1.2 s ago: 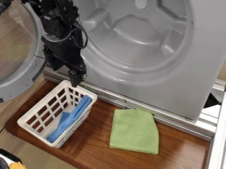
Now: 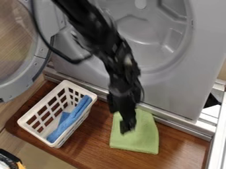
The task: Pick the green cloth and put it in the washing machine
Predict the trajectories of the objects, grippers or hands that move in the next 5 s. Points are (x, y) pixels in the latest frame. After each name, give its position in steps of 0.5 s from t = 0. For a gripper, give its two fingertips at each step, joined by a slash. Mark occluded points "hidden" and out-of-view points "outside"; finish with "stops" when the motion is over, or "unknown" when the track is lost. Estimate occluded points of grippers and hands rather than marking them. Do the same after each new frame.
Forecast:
green cloth: (135, 132) (135, 132) (134, 133) (135, 132) (138, 118) (139, 100) (133, 76) (128, 52) (133, 49) (137, 49) (139, 50)
black robot gripper: (112, 112)/(123, 133) (126, 128)/(136, 149) (129, 140)/(134, 148) (131, 142)/(134, 143) (134, 123)/(136, 125) (134, 101)/(136, 103) (128, 78)/(130, 79) (122, 54)/(124, 56) (130, 53)/(132, 54) (133, 52)/(138, 56) (130, 47)/(144, 61)

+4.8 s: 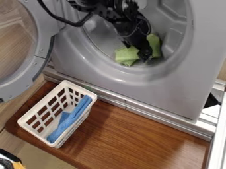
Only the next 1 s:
black robot gripper: (128, 47)/(143, 61) (132, 46)/(146, 62) (131, 55)/(146, 73)

